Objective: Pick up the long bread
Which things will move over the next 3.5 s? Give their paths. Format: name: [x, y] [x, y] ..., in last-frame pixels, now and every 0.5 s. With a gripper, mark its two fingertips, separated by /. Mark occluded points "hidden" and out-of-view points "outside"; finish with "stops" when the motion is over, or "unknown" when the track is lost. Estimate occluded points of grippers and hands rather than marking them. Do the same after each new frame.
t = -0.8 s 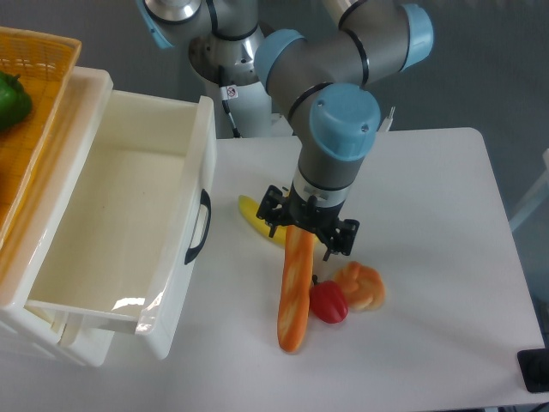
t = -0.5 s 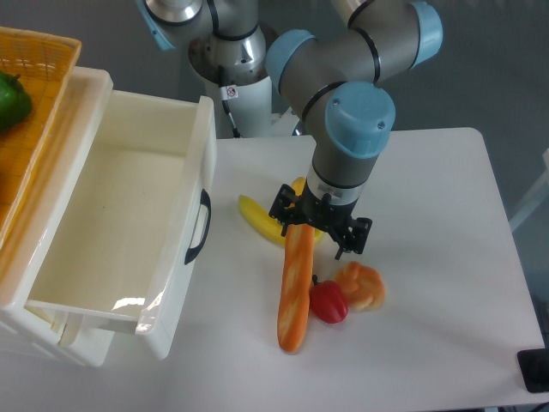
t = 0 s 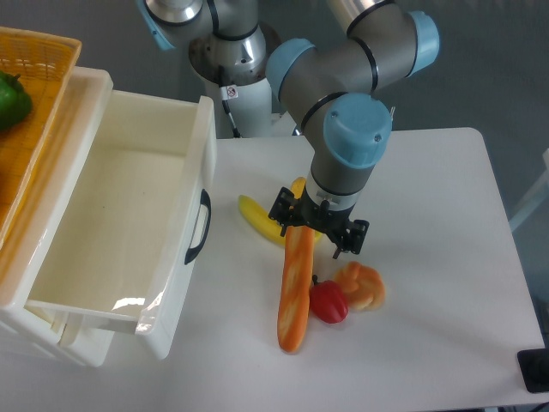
gripper: [335, 253]/[287, 232] [323, 252]/[277, 235] [316, 258]/[273, 241] [324, 267]/[282, 250] [328, 265]/[286, 249] [317, 264]/[292, 254] [305, 258]/[305, 258] [309, 253]/[309, 253]

